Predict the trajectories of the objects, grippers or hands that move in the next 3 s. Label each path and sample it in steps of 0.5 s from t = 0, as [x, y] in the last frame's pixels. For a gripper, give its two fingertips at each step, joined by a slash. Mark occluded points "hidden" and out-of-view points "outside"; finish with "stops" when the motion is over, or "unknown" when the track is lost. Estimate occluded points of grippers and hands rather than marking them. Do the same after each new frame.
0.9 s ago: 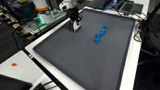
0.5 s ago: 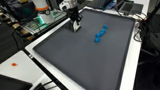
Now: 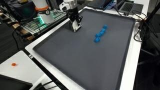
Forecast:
gripper: [77, 25]/[79, 25] [75, 24]/[81, 25] [73, 24]/[82, 23] [72, 20]/[82, 19] [78, 12]/[88, 10] [87, 10]/[94, 7] [93, 12]/[98, 8]

